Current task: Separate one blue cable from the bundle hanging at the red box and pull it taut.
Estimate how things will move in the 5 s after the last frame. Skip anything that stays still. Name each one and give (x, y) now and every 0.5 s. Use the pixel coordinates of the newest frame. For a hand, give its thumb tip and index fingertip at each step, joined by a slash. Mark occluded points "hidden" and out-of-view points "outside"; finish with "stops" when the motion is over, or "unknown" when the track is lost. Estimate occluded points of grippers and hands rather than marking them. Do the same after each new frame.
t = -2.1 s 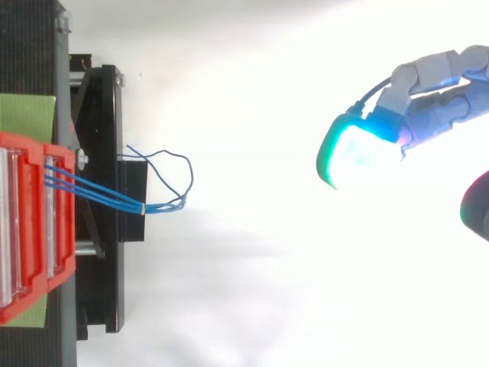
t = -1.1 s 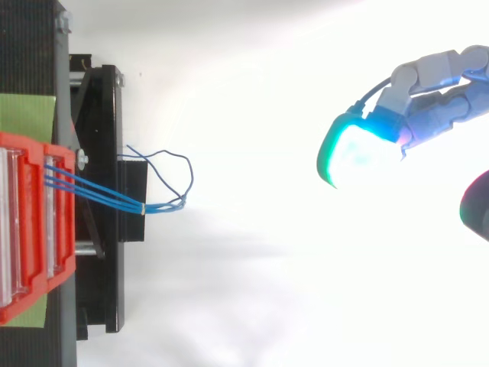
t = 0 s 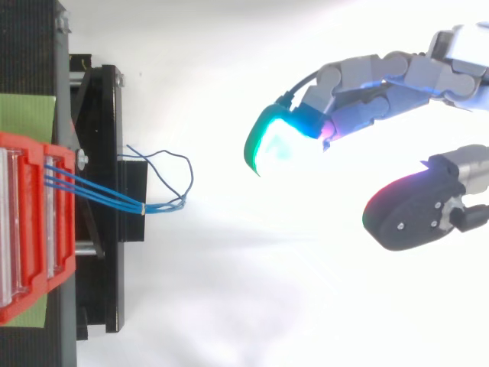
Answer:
robot hand: (362, 213)/(269, 175) (305, 203)/(235, 167) (248, 192)/(201, 159) (199, 208)/(157, 180) (182, 233)/(142, 203) (166, 234)/(131, 213) (160, 219)/(128, 206) (165, 226)/(135, 218) (163, 229)/(128, 219) (162, 231)/(128, 220) (160, 237)/(128, 226)

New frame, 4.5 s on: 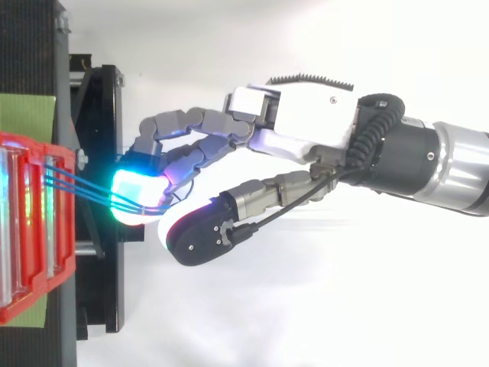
blue cable: (138, 203) (137, 204) (137, 204) (137, 203) (137, 203) (136, 205) (139, 197) (141, 195) (151, 199) (164, 204) (170, 204)
pair of blue cables: (130, 208) (130, 209) (130, 209) (130, 208) (130, 209) (129, 211) (132, 203) (134, 200) (144, 204) (156, 209) (162, 211)
robot hand: (162, 231)/(128, 220) (160, 237)/(128, 226) (158, 240)/(129, 230) (155, 237)/(128, 232) (149, 235)/(123, 233) (147, 237)/(121, 237) (144, 220)/(127, 229) (144, 216)/(130, 224) (157, 224)/(144, 228) (172, 233)/(162, 232) (187, 247)/(169, 235)

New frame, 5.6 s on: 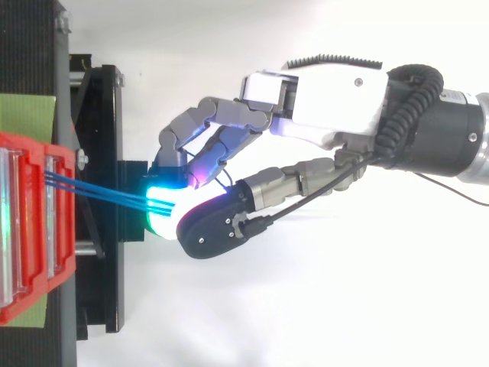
robot hand: (175, 226)/(168, 234) (183, 237)/(170, 233) (188, 245)/(172, 231) (184, 239)/(173, 231) (181, 234)/(173, 230) (190, 244)/(174, 229) (181, 232)/(175, 228) (175, 222)/(174, 228) (178, 227)/(175, 228) (183, 233)/(175, 227) (190, 242)/(175, 226)

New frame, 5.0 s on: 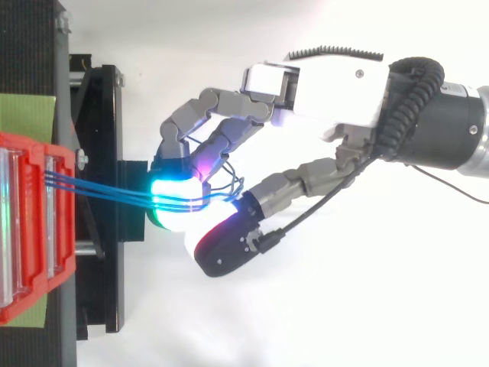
robot hand: (190, 242)/(175, 226) (176, 222)/(176, 226) (181, 225)/(179, 224) (187, 231)/(182, 221) (184, 226)/(181, 221) (181, 221)/(179, 221) (186, 226)/(179, 221) (190, 232)/(179, 222) (186, 227)/(180, 221) (182, 222)/(182, 220) (189, 231)/(183, 220)

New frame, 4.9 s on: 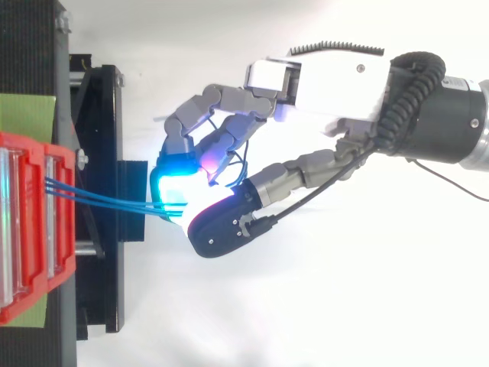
blue cable: (180, 203) (175, 194) (177, 197) (181, 194) (185, 184) (190, 180) (195, 175) (202, 173) (204, 175) (204, 178) (204, 181)
pair of blue cables: (171, 213) (163, 216) (164, 220) (166, 220) (156, 215) (141, 210) (136, 209) stops
robot hand: (186, 226)/(183, 220) (204, 249)/(185, 221) (187, 225)/(186, 222) (188, 226)/(188, 219) (207, 229)/(194, 211) (213, 217)/(199, 204) (205, 190)/(203, 197) (206, 185)/(211, 192) (210, 187)/(215, 190) (211, 189)/(215, 191) (213, 191)/(215, 192)

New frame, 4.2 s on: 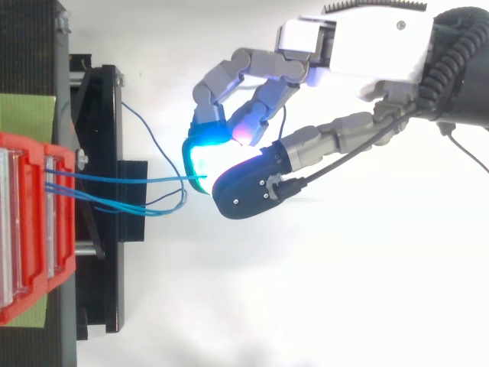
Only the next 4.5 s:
blue cable: (204, 177) (204, 179) (204, 182) (204, 185) (203, 189) stops
robot hand: (210, 187)/(215, 190) (212, 190)/(215, 191) (213, 192)/(215, 193) (215, 194)/(215, 195) (214, 199)/(215, 198) stops

